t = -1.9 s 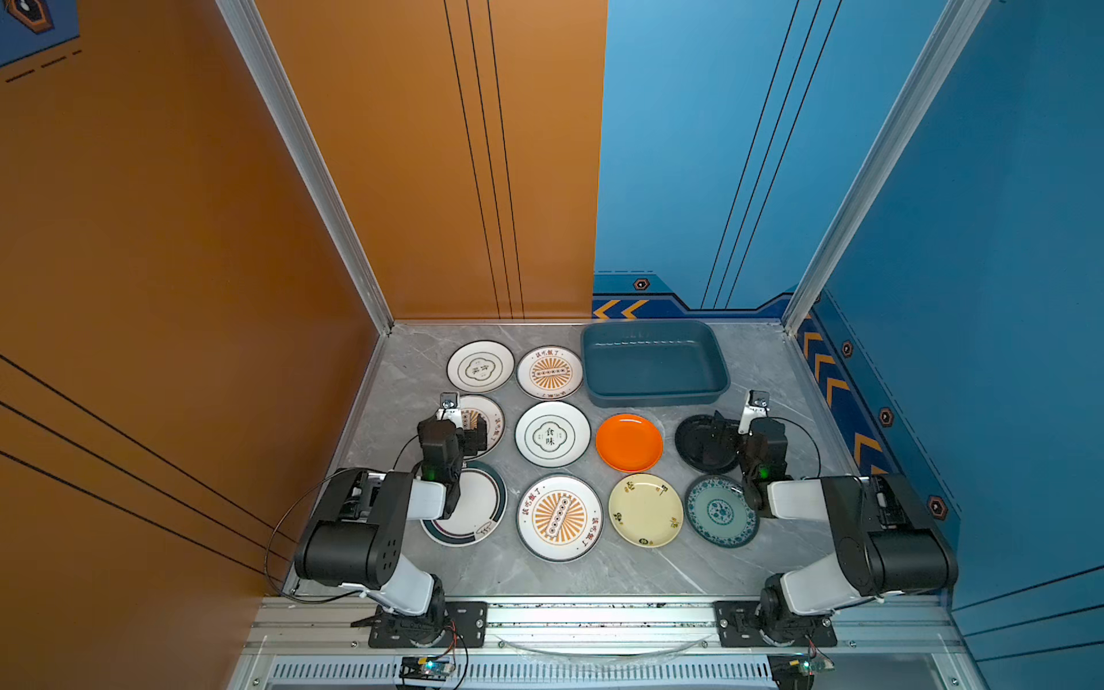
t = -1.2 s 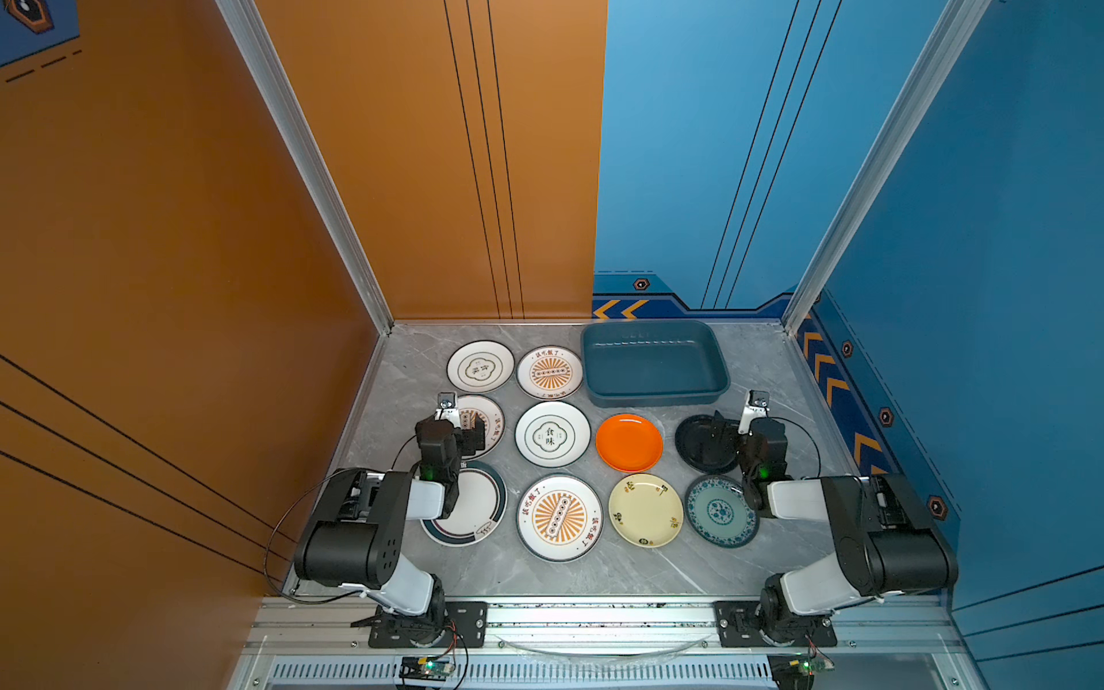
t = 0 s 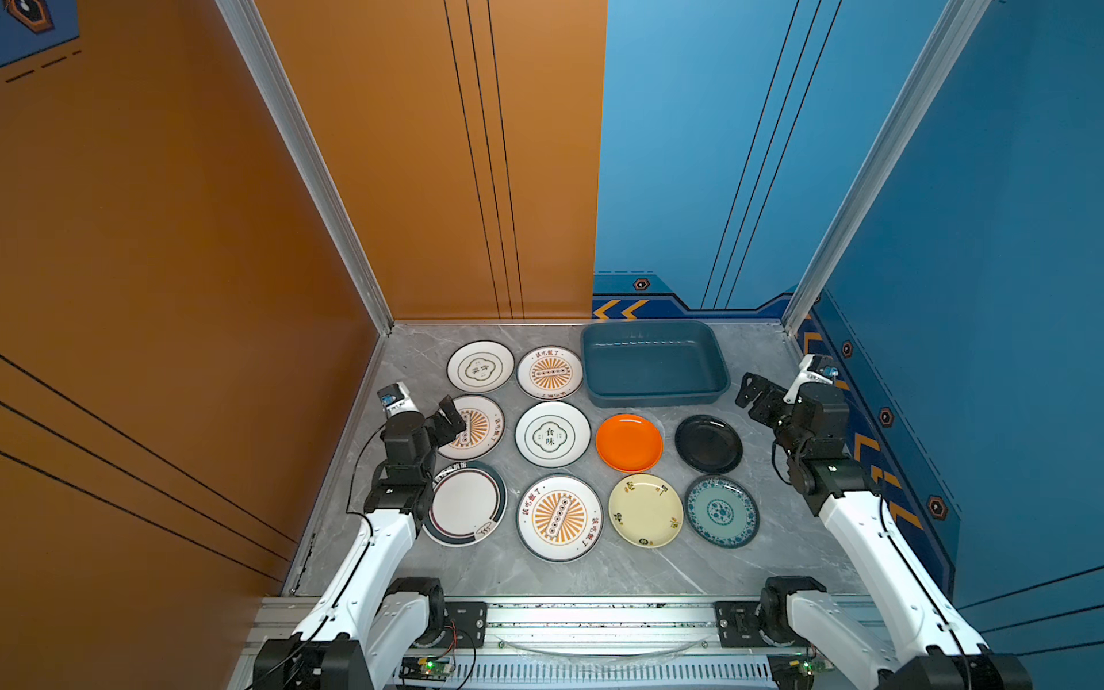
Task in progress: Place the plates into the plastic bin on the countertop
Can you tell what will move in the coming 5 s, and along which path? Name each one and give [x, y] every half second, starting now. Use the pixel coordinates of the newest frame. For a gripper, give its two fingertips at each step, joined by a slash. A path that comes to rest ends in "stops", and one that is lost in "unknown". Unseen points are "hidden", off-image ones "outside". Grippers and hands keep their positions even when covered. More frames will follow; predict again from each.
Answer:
white plate with orange sunburst: [467, 426] [467, 426] [467, 426] [467, 426] [470, 423] [466, 415] [507, 403] [558, 413] [578, 422] [587, 416] [614, 387]
robot's left gripper: [409, 416]/[449, 397] [402, 459]/[426, 431] [423, 459]/[436, 439] [435, 445]/[440, 436] [440, 437]/[441, 435] [437, 438]/[437, 436] [464, 406]/[465, 405] [526, 407]/[527, 407] [544, 409]/[545, 409] [548, 408]/[549, 408] [522, 416]/[552, 410]
robot's right gripper: [746, 376]/[788, 396] [721, 398]/[758, 417] [713, 404]/[749, 422] [702, 412]/[737, 429] [691, 415]/[726, 430] [676, 414]/[709, 426] [638, 404]/[663, 414] [605, 404]/[622, 413] [597, 414]/[608, 420] [601, 419]/[603, 420] [638, 385]/[640, 387]

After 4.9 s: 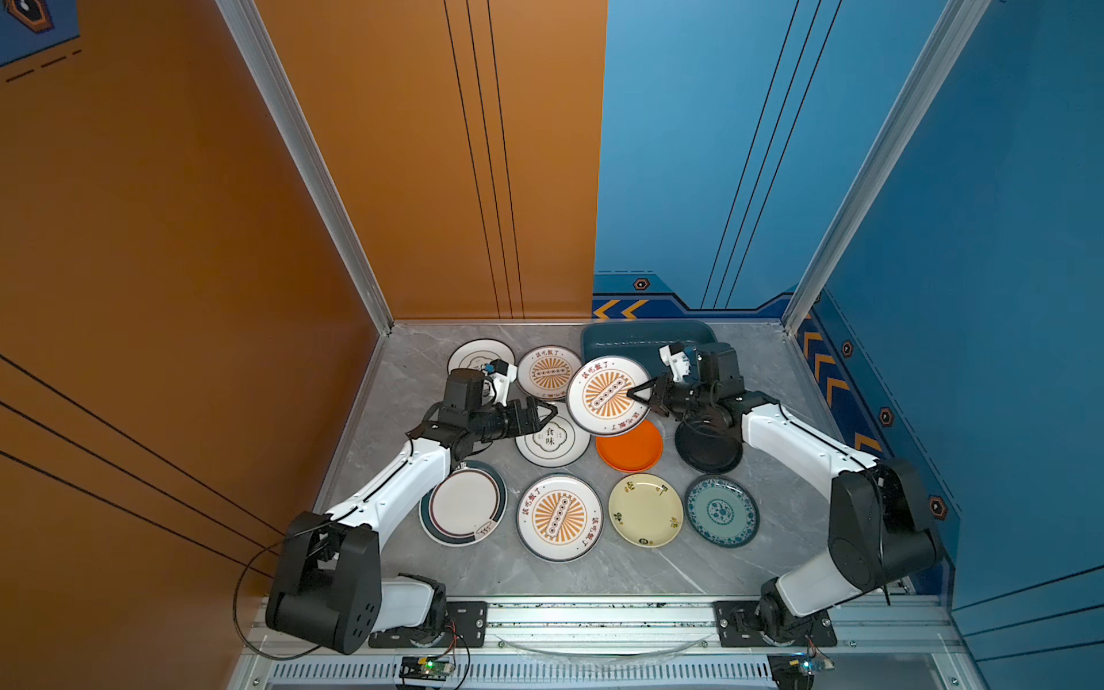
white plate with orange sunburst: [609, 395] [635, 357] [631, 369] [623, 367] stops
robot's left gripper: [530, 417]/[556, 411] [496, 419]/[528, 409] [491, 425]/[522, 411] [491, 431]/[523, 418] [496, 435]/[528, 424] [497, 442]/[530, 433] [503, 447]/[529, 439] [511, 446]/[530, 439] [521, 438]/[527, 436] [521, 436]/[522, 435] [516, 437]/[517, 436]
robot's right gripper: [627, 396]/[629, 398] [653, 357]/[655, 359] [648, 369]/[650, 371] [638, 368]/[645, 374] [635, 365]/[650, 374] [649, 361]/[668, 364] [659, 356]/[680, 360] [673, 399]/[693, 404] [673, 408]/[692, 414] [669, 419]/[688, 426] [667, 422]/[686, 428]

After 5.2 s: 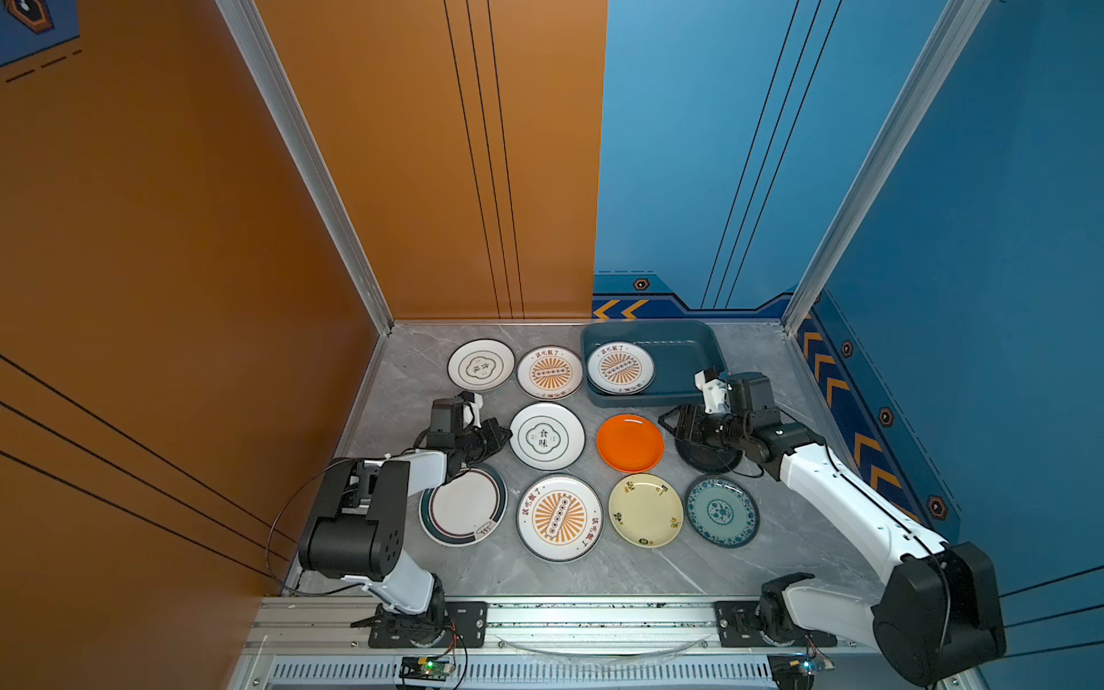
white plate with black characters: [547, 435] [547, 416] [558, 422] [562, 424] [569, 412] [600, 369] [627, 350] [635, 355] stops
robot's left gripper: [510, 434]/[511, 434] [507, 417]/[508, 416] [517, 418]/[518, 418] [523, 421]/[524, 420] [522, 423]/[524, 423] [504, 422]/[532, 409] [492, 424]/[521, 409] [483, 423]/[513, 405] [476, 428]/[507, 408] [483, 419]/[514, 399] [494, 402]/[523, 383]
robot's right gripper: [660, 421]/[679, 428] [617, 431]/[636, 436] [590, 421]/[607, 426] [581, 421]/[589, 425] [582, 418]/[584, 419] [624, 355]/[626, 356] [647, 350]/[649, 351] [653, 354]/[655, 355] [651, 356]/[654, 358] [653, 358]/[658, 362] [654, 362]/[663, 366]

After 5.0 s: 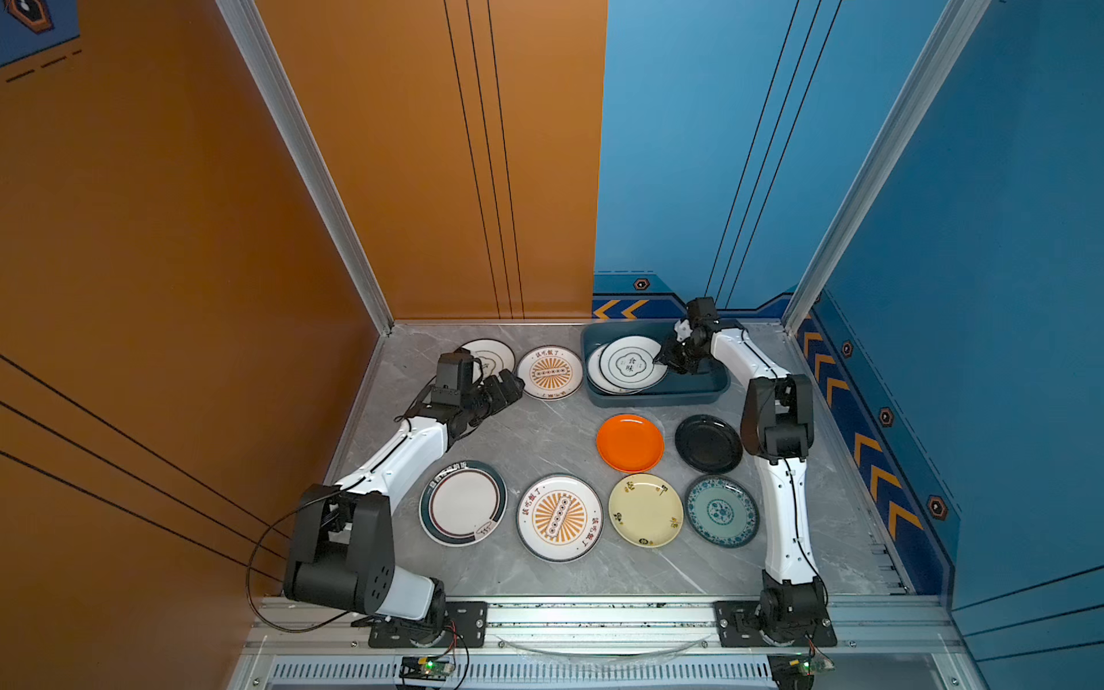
white plate with orange sunburst: [550, 371] [550, 371] [550, 371] [550, 371] [550, 371] [550, 371] [551, 370] [552, 375] [547, 390] [543, 391] [568, 386]
robot's left gripper: [494, 402]/[523, 383] [496, 404]/[524, 385] [499, 403]/[527, 386] [510, 408]/[536, 392] [519, 399]/[538, 384] [524, 390]/[535, 380] [527, 386]/[531, 382] [528, 386]/[529, 384] [517, 404]/[518, 403] [510, 402]/[511, 401] [531, 390]/[532, 390]
robot's right gripper: [655, 362]/[663, 366] [642, 366]/[655, 372] [659, 347]/[676, 353] [670, 376]/[688, 382] [663, 376]/[680, 382] [661, 376]/[678, 382] [661, 380]/[678, 387] [660, 383]/[677, 390] [647, 382]/[666, 390] [611, 382]/[628, 391] [597, 383]/[608, 392]

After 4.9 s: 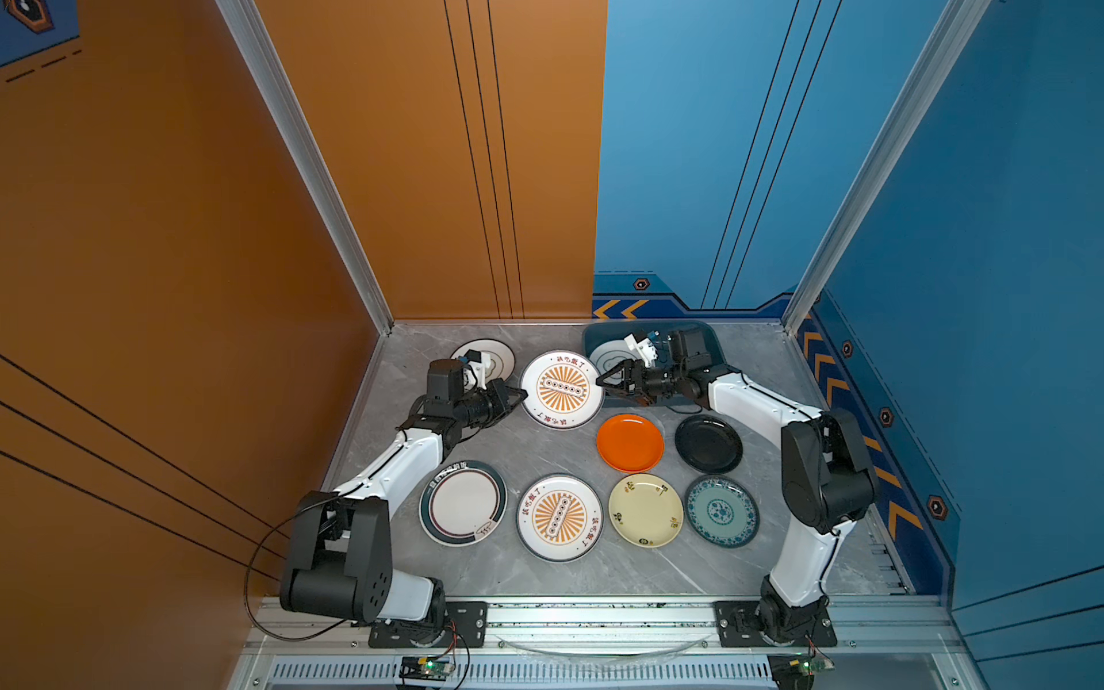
white plate with orange sunburst: [562, 388] [580, 381] [591, 376] [628, 361] [636, 362] [632, 359] [627, 360] stops
robot's left gripper: [526, 395]/[526, 395] [544, 386]/[545, 385] [545, 387]/[547, 385] [509, 394]/[536, 382] [471, 404]/[500, 386] [459, 413]/[488, 392] [456, 411]/[484, 389] [453, 412]/[480, 390] [455, 411]/[480, 387] [458, 403]/[475, 383] [455, 390]/[463, 378]
robot's right gripper: [598, 382]/[610, 392] [595, 384]/[600, 388] [599, 384]/[600, 385] [642, 369]/[644, 371] [650, 370]/[652, 372] [646, 366]/[647, 367] [639, 363]/[648, 370] [645, 365]/[659, 371] [655, 361]/[670, 366] [667, 365]/[683, 370] [669, 372]/[684, 377]

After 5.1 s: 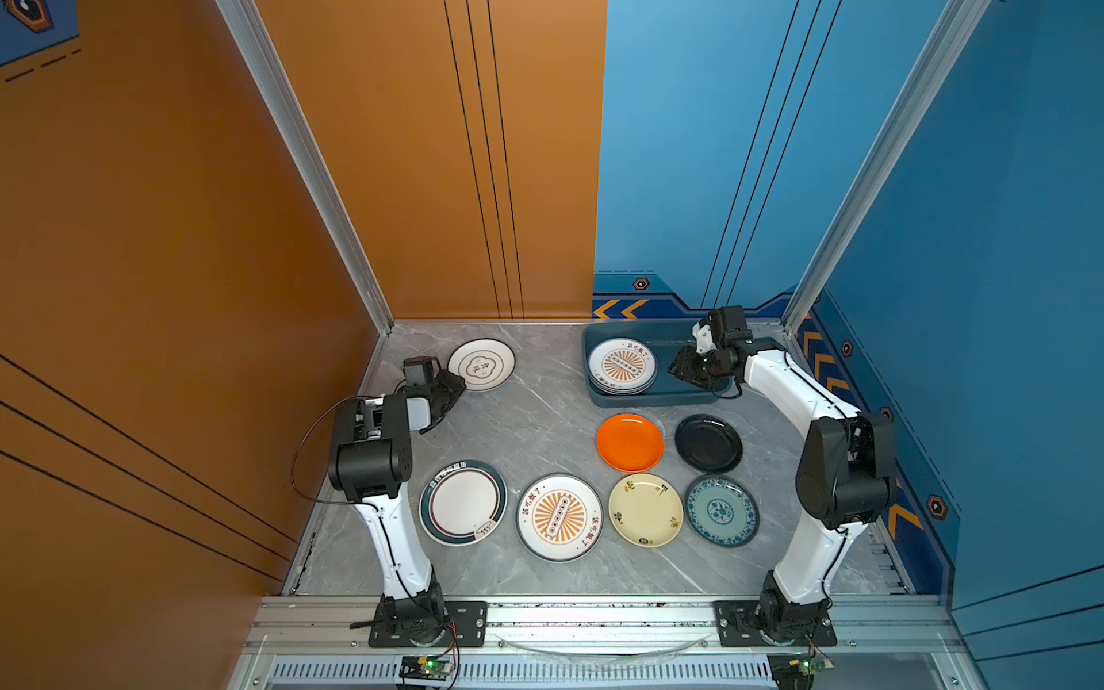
white plate with black characters: [481, 366] [482, 365] [486, 371] [492, 373] [544, 377] [587, 384] [591, 381] [606, 384] [637, 365] [639, 361] [629, 362]
robot's left gripper: [455, 389]/[462, 379] [456, 382]/[457, 380] [458, 381]/[459, 380] [462, 388]/[462, 387] [518, 386]/[518, 386] [550, 385]/[551, 384] [555, 384]/[556, 383] [540, 393]/[559, 383] [486, 414]/[519, 400] [494, 415]/[525, 402] [501, 417]/[532, 405]
robot's right gripper: [668, 371]/[683, 377] [668, 374]/[683, 380] [666, 375]/[681, 381] [646, 363]/[664, 374] [618, 366]/[632, 376] [605, 377]/[616, 386] [608, 384]/[610, 386] [622, 385]/[623, 386] [662, 360]/[664, 362] [655, 365]/[657, 367] [644, 366]/[651, 372]

